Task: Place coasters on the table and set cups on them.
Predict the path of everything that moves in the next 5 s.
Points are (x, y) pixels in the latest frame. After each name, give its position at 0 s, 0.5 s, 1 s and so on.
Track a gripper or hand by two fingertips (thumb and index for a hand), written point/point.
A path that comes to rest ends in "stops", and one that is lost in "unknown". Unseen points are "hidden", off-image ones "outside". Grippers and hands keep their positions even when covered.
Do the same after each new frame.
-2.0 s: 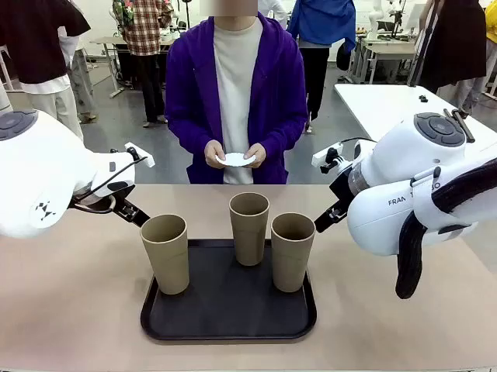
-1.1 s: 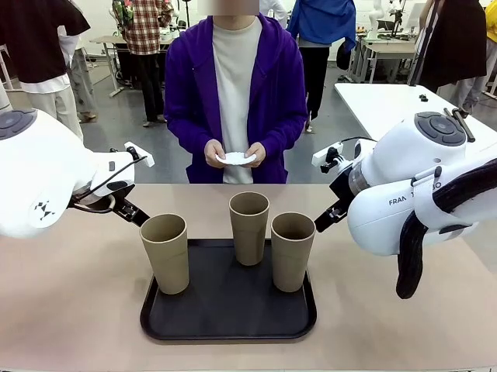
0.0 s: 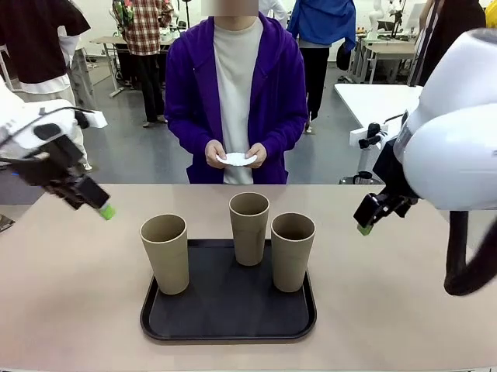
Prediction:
white scalloped coaster: (234, 160) (234, 159) (235, 159) (235, 158) (235, 158) (235, 158) (230, 157) (218, 154) (215, 208) (217, 212) (217, 212)
hand on the left: (225, 158)/(225, 164) (226, 158)/(226, 164) (228, 158)/(226, 164) (226, 157)/(227, 164) (225, 158)/(227, 164) (226, 158)/(227, 164) (222, 158)/(223, 163) (214, 154)/(214, 158) (208, 206)/(200, 208) (214, 208)/(200, 208) (220, 162)/(217, 169)
hand on the right: (246, 157)/(246, 164) (246, 157)/(246, 164) (244, 157)/(247, 164) (245, 156)/(248, 164) (245, 157)/(248, 164) (246, 157)/(248, 164) (249, 156)/(248, 163) (252, 155)/(248, 161) (255, 154)/(251, 160) (252, 153)/(248, 159) (239, 156)/(235, 162)
robot's left gripper: (113, 215)/(85, 205) (67, 240)/(36, 226) (67, 221)/(44, 222) outside/(17, 214) outside/(1, 211) outside stops
robot's right gripper: (397, 213)/(362, 229) (402, 239)/(363, 261) (408, 227)/(369, 229) (477, 207)/(475, 166) outside outside stops

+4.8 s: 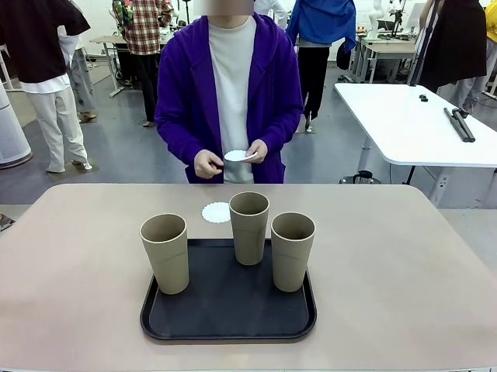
white scalloped coaster: (240, 156) (223, 160) (222, 163) (228, 163) (235, 162) stops
hand on the right: (247, 154)/(244, 160) (228, 158)/(223, 164) (226, 160)/(224, 167) (233, 158)/(231, 169) (241, 158)/(239, 167) (242, 159)/(241, 165) stops
robot's left gripper: outside outside outside outside (1, 189)/(1, 223) (39, 233)/(39, 228) (72, 241)/(71, 217) (70, 241)/(71, 218) (77, 227)/(97, 201) (83, 231)/(108, 207) (104, 245)/(121, 218)

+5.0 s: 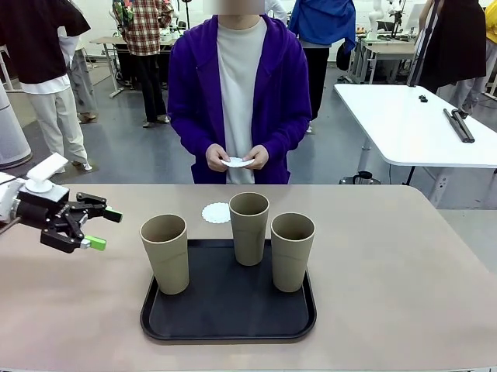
tall beige cup: (165, 253) (165, 253) (165, 253) (165, 253) (165, 253) (165, 253) (165, 253) (166, 254) (167, 256) (168, 255) (169, 242)
robot's left gripper: (104, 245)/(121, 218) (113, 258)/(128, 232) (113, 256)/(128, 230) (111, 259)/(129, 234) (121, 259)/(139, 235) (137, 263)/(157, 237) (143, 266)/(164, 241) (152, 273)/(174, 248) (161, 281)/(183, 256) (175, 285)/(190, 268) (173, 278)/(192, 256)

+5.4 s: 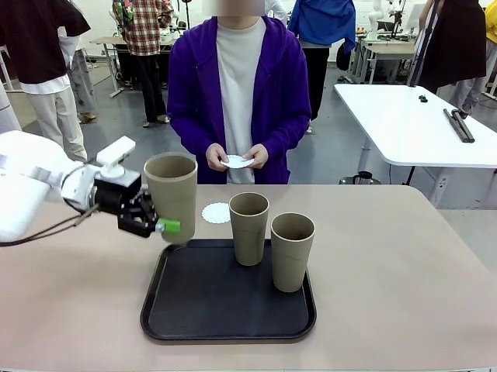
tall beige cup: (172, 198) (177, 175) (179, 164) (185, 134) (199, 146) (208, 161) (207, 161) (209, 165) (211, 170) (213, 176) (215, 182)
robot's left gripper: (182, 229)/(197, 207) (189, 201)/(203, 179) (189, 202)/(202, 180) (197, 153)/(203, 138) (215, 171)/(218, 158) (217, 181)/(222, 169) (217, 181)/(222, 170) (217, 185)/(222, 173) (220, 191)/(225, 178) (222, 195)/(227, 182) (225, 202)/(230, 189)

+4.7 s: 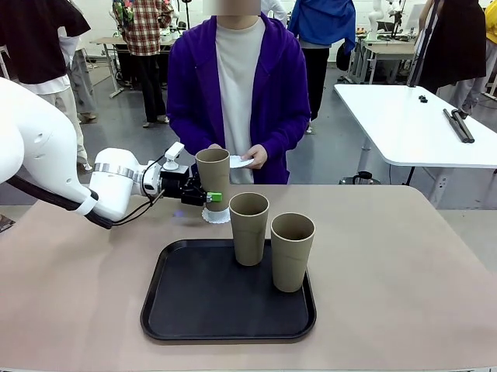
tall beige cup: (214, 179) (216, 184) (216, 186) stops
robot's left gripper: (224, 198)/(228, 185) (225, 202)/(230, 190) (226, 205)/(230, 192) (224, 208)/(229, 193) (223, 209)/(229, 194) (219, 212)/(227, 197) (214, 213)/(222, 198) (203, 210)/(209, 194) (186, 194)/(185, 179) (171, 197)/(165, 180) (163, 194)/(158, 176)

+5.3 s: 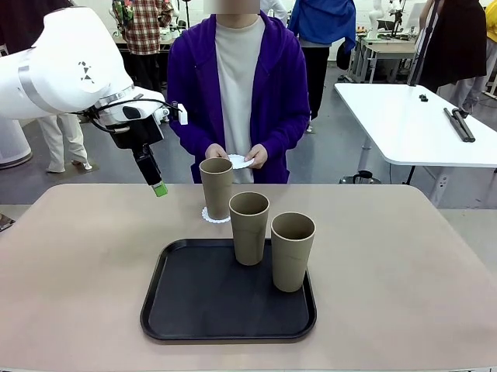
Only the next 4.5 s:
robot's left gripper: (163, 195)/(158, 177) (163, 195)/(158, 177) (135, 186)/(117, 168) (67, 199)/(39, 190) (48, 214)/(20, 208) (49, 209)/(20, 204) (32, 190)/(8, 202) outside outside outside

